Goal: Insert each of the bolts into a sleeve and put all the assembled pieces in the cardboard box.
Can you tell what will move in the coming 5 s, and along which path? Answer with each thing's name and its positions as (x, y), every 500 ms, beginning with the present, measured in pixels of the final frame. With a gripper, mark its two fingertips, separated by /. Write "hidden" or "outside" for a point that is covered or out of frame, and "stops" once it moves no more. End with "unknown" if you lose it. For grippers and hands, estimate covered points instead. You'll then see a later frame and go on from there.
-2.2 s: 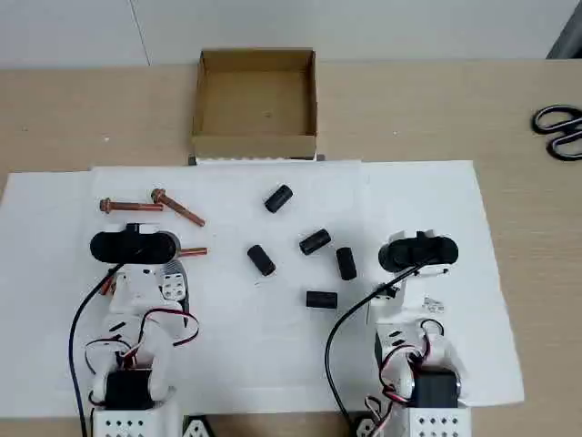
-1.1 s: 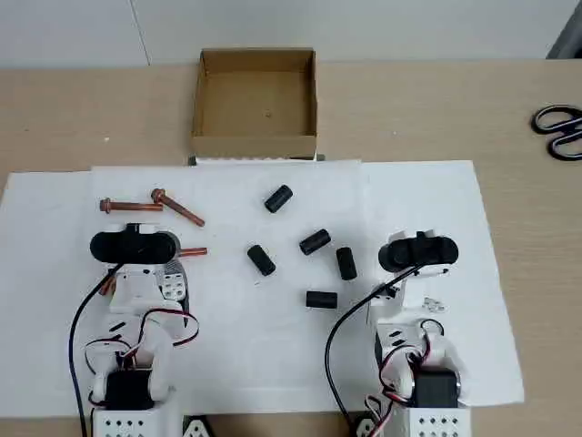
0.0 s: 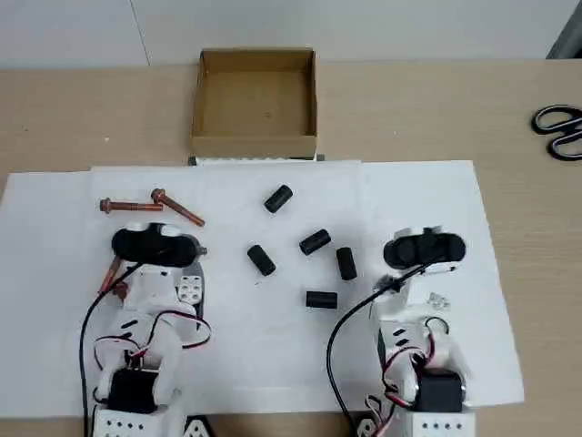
left gripper: (179, 239)/(186, 239) (160, 234)/(167, 234) (155, 200)/(163, 200) (162, 215)/(175, 215) (141, 224)/(166, 223) (125, 224)/(160, 219) (125, 225)/(161, 220) (126, 226)/(162, 221) (127, 228)/(163, 223) stops
right gripper: (397, 255)/(405, 254) (436, 246)/(445, 247) (439, 242)/(448, 246) (397, 245)/(415, 248) (356, 248)/(382, 249) (338, 251)/(368, 251) (336, 256)/(366, 254) (335, 258)/(362, 255) (333, 259)/(359, 256) (331, 260)/(355, 257) (330, 260)/(352, 257)

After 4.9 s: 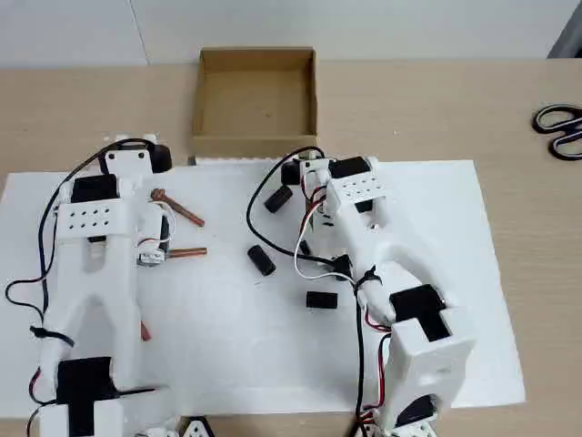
black sleeve: (342, 265) (341, 265) (343, 266) (369, 263) (396, 260) (416, 264) (425, 277) (434, 290) (434, 290) (436, 288) (438, 280)
left gripper: (128, 229)/(164, 224) (132, 235)/(166, 230) (132, 235)/(166, 230) (128, 223)/(161, 215) (123, 211)/(156, 200) (125, 206)/(156, 190) (136, 210)/(163, 191) (147, 215)/(171, 191) (157, 218)/(179, 195) (165, 219)/(179, 200) (172, 202)/(180, 194)
right gripper: (330, 260)/(353, 257) (330, 260)/(351, 257) (332, 261)/(352, 258) (360, 257)/(379, 257) (387, 254)/(407, 257) (407, 257)/(426, 263) (416, 270)/(435, 277) (425, 283)/(444, 291) (425, 283)/(444, 291) (427, 280)/(446, 288) (429, 273)/(449, 280)

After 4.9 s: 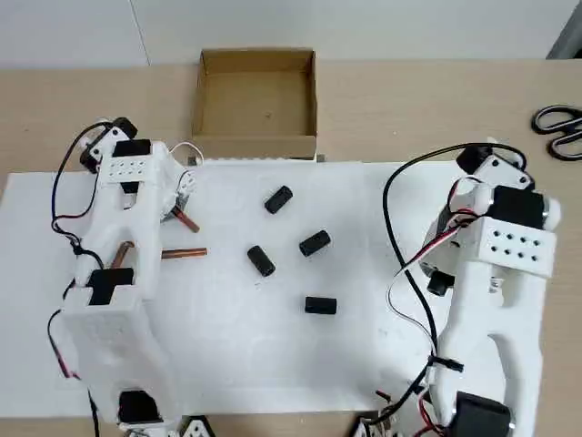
copper bolt: (176, 210) (192, 163) (208, 116) (212, 115) (195, 183) (191, 214) (205, 217) (247, 228) (262, 238) (270, 247) (271, 256)
black sleeve: (441, 280) (427, 280) (412, 279) (398, 278) (385, 276) hidden (303, 269) (286, 274) stops
left gripper: (168, 211)/(176, 203) (186, 165)/(195, 160) (203, 119)/(213, 117) (207, 118)/(220, 118) (191, 185)/(210, 184) (185, 213)/(204, 210) (197, 213)/(217, 209) (237, 224)/(259, 221) (254, 233)/(273, 231) (261, 241)/(280, 240) (266, 251)/(285, 252)
right gripper: (432, 272)/(452, 280) (417, 276)/(438, 281) (402, 280)/(424, 282) (388, 280)/(410, 280) (375, 273)/(396, 273) (336, 268)/(356, 263) (293, 271)/(313, 263) (274, 278)/(295, 269) stops

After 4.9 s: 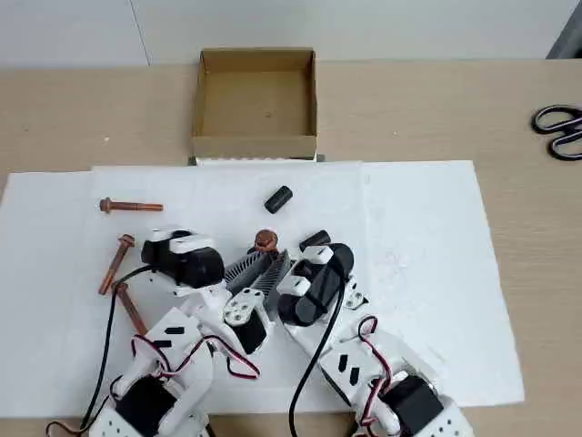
copper bolt: (271, 254) (272, 263) (273, 268) (278, 270) (280, 272) (282, 274) (293, 271) (318, 259) (333, 252) hidden (308, 122)
black sleeve: (286, 275) (282, 277) (280, 278) (283, 277) (283, 278) (283, 278) (293, 275) (318, 264) (334, 258) hidden (309, 127)
left gripper: (266, 249)/(286, 249) (266, 259)/(284, 261) (266, 265)/(284, 269) (269, 263)/(288, 272) (267, 264)/(290, 280) (260, 260)/(287, 281) (242, 251)/(273, 268) (192, 239)/(218, 245) (149, 237)/(163, 240) stops
right gripper: (276, 279)/(296, 269) (272, 281)/(293, 271) (270, 282)/(291, 272) (274, 281)/(295, 271) (274, 282)/(295, 272) (274, 282)/(295, 272) (283, 278)/(304, 269) (307, 267)/(328, 259) (326, 256)/(347, 249) (328, 227)/(349, 220) (305, 149)/(326, 142)

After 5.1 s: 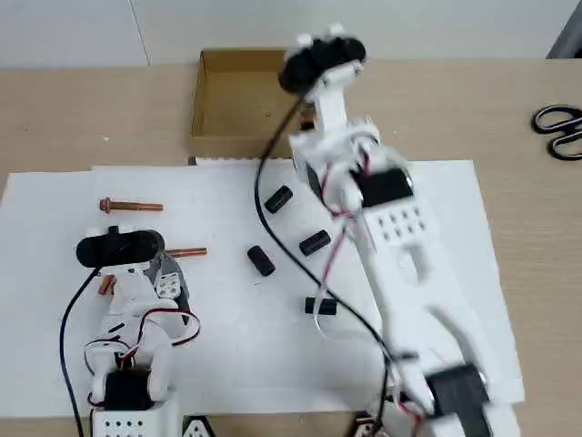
copper bolt: (308, 122) (282, 83) (280, 94) (280, 104) (281, 110) stops
black sleeve: (309, 127) (283, 87) (281, 99) (281, 107) hidden (283, 119) stops
left gripper: (152, 239)/(160, 240) (152, 239)/(160, 240) (152, 239)/(160, 240) (152, 239)/(160, 240) (152, 239)/(160, 240) (152, 239)/(160, 240) (152, 239)/(160, 240) (152, 239)/(160, 240) (153, 239)/(162, 240) (152, 239)/(160, 240) (136, 241)/(144, 243)
right gripper: (300, 132)/(320, 126) (273, 91)/(293, 86) (272, 102)/(291, 96) (271, 113)/(292, 107) (268, 118)/(295, 111) (272, 126)/(299, 118) (249, 168)/(276, 157) (232, 221)/(256, 206) (228, 239)/(252, 222) (237, 223)/(262, 207) (242, 230)/(267, 215)

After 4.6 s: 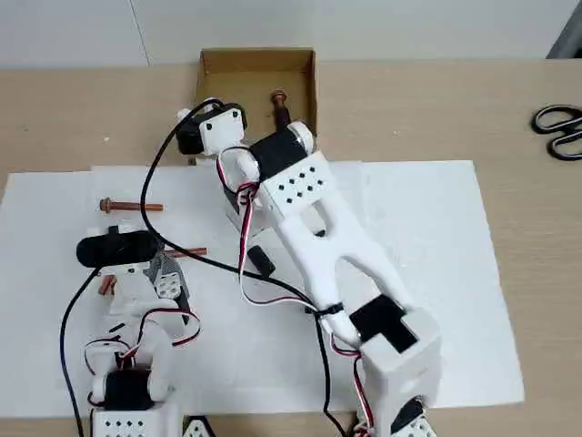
black sleeve: (261, 260) (261, 260) (261, 260) (261, 260) hidden hidden hidden (297, 231) (395, 219) (403, 254) (410, 266)
left gripper: (151, 239)/(159, 240) (132, 242)/(141, 244) (113, 245)/(122, 247) (95, 254)/(105, 259) (95, 254)/(105, 260) (95, 255)/(105, 261) (95, 250)/(108, 255) (96, 243)/(112, 248) (130, 226)/(139, 224) (135, 183)/(145, 182) (116, 179)/(125, 176)
right gripper: (239, 218)/(265, 203) (243, 233)/(268, 218) (247, 249)/(271, 234) (246, 259)/(272, 244) (249, 265)/(270, 250) (252, 265)/(269, 253) (268, 250)/(285, 240) (287, 232)/(306, 224) (385, 216)/(405, 217) (393, 249)/(413, 252) (400, 261)/(420, 264)

